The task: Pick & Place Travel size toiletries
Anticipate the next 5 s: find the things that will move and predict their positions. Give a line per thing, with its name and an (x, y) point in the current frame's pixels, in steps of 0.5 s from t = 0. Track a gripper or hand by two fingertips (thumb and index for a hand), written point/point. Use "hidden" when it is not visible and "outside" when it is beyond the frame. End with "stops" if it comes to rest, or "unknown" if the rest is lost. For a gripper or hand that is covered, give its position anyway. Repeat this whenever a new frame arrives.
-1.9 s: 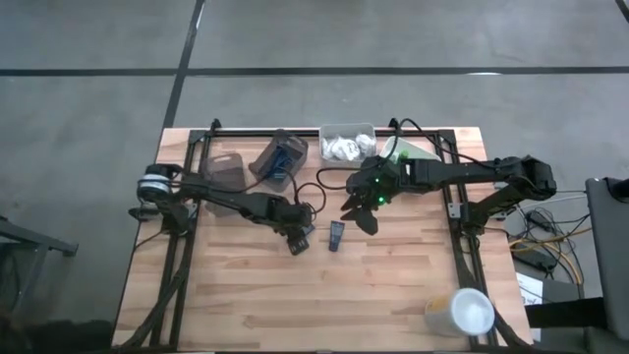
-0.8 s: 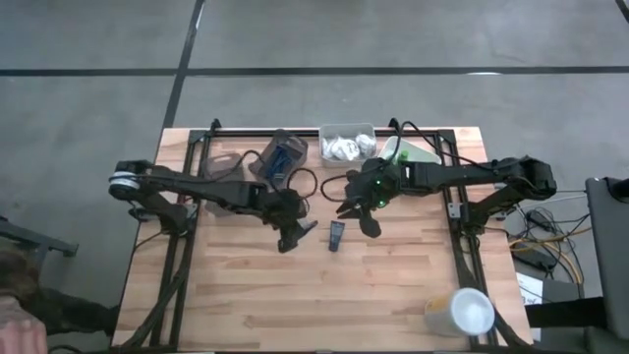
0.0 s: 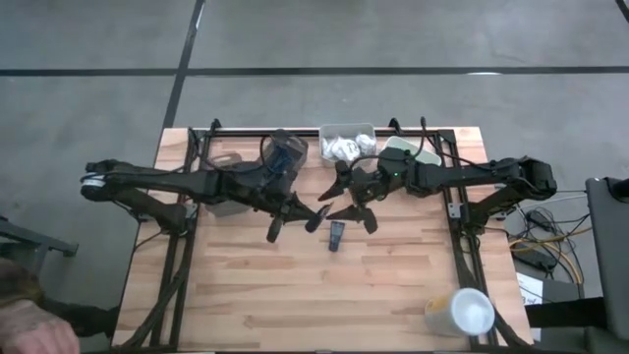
dark blue toiletry tube: (317, 218) (318, 212) (318, 211) (321, 209) (319, 205) (318, 204) (307, 203) (272, 189) (238, 175) (231, 181) (230, 181)
human hand on the right: (76, 338)/(76, 352) (79, 339)/(84, 352) (79, 338)/(85, 352) (79, 338)/(85, 352) (79, 338)/(85, 352) (80, 337)/(85, 352) (91, 335)/(94, 352) (110, 335)/(113, 352) (119, 331)/(126, 346) (124, 328)/(135, 336) outside
robot's left gripper: (314, 215)/(314, 215) (313, 206)/(313, 206) (312, 205)/(312, 206) (309, 199)/(309, 208) (315, 191)/(316, 200) (318, 193)/(318, 195) (317, 193)/(317, 193) (276, 176)/(276, 176) (237, 153)/(237, 153) (232, 164)/(232, 164) (232, 162)/(233, 162)
robot's right gripper: (325, 217)/(318, 201) (327, 212)/(322, 203) (323, 207)/(323, 207) (324, 206)/(323, 206) (320, 201)/(320, 201) (319, 201)/(319, 201) (319, 201)/(319, 200) (321, 202)/(321, 193) (320, 198)/(321, 188) stops

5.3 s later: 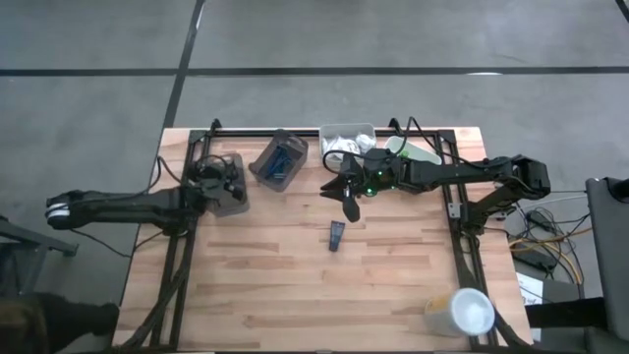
robot's left gripper: (233, 165)/(234, 165) (232, 165)/(235, 166) (237, 160)/(244, 163) (255, 162)/(260, 170) (282, 180)/(283, 189) (307, 216)/(306, 225) (323, 224)/(325, 231) (331, 230)/(332, 237) (330, 234)/(331, 241) stops
robot's right gripper: (320, 194)/(321, 190) (320, 193)/(321, 191) (320, 193)/(320, 190) (323, 200)/(324, 193) (335, 222)/(340, 216) (348, 231)/(355, 225) (347, 249)/(351, 244) (345, 238)/(349, 237) (341, 233)/(348, 233) stops

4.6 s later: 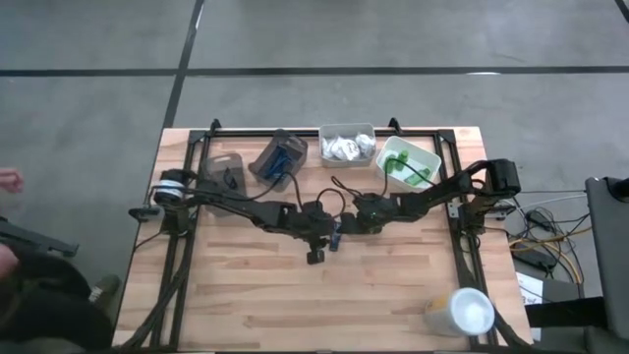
dark blue toiletry tube: (335, 236) (337, 235) (339, 236) (338, 237) (336, 236) (333, 223) (316, 200) (312, 192) (312, 192) (308, 196) (288, 195)
human hand on the right: (15, 257)/(12, 269) outside (36, 298)/(30, 312) (86, 231)/(83, 251) (115, 170)/(110, 190) (104, 71)/(108, 89) (153, 22)/(158, 38) outside outside outside (205, 13)/(197, 20)
human hand on the left: (19, 190)/(24, 180) (18, 180)/(30, 173) (15, 194)/(22, 187) outside (85, 83)/(94, 92) outside outside outside outside outside outside
robot's left gripper: (334, 235)/(334, 242) (332, 238)/(333, 245) (336, 238)/(336, 245) (337, 240)/(337, 247) (333, 236)/(334, 243) (310, 215)/(312, 222) (298, 197)/(302, 208) (303, 186)/(307, 197) (305, 187)/(306, 191) (306, 190)/(306, 191) (286, 195)/(286, 195)
robot's right gripper: (337, 232)/(346, 232) (337, 230)/(345, 231) (335, 234)/(343, 235) (334, 238)/(338, 237) (337, 238)/(337, 238) (337, 226)/(337, 226) (321, 201)/(321, 201) (315, 193)/(315, 192) stops

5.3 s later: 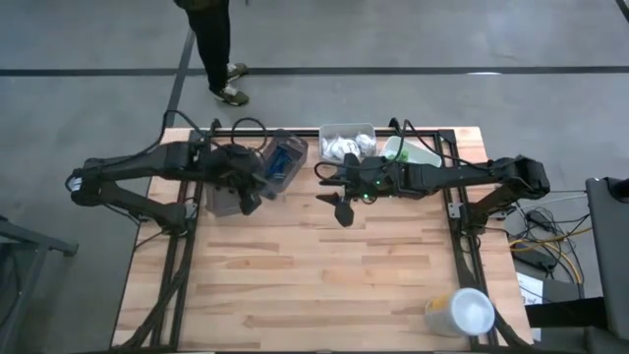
dark blue toiletry tube: (264, 189) (242, 190) (233, 194) stops
human hand on the right: outside outside outside (197, 29)/(184, 36) outside (313, 3)/(308, 7) outside outside outside outside outside
robot's left gripper: (264, 186)/(264, 186) (232, 183)/(232, 183) (228, 186)/(228, 187) (232, 197)/(232, 197) (232, 194)/(234, 197) (232, 179)/(237, 187) (215, 151)/(220, 157) (210, 142)/(216, 148) (208, 158)/(210, 168) (210, 169)/(211, 179) (227, 172)/(228, 182)
robot's right gripper: (316, 196)/(319, 184) (329, 200)/(332, 186) (335, 202)/(337, 191) (335, 200)/(337, 193) (335, 199)/(336, 194) (336, 198)/(336, 195) (336, 198)/(337, 195) (336, 198)/(337, 195) (361, 211)/(360, 208) (393, 205)/(392, 202) (404, 206)/(402, 203)

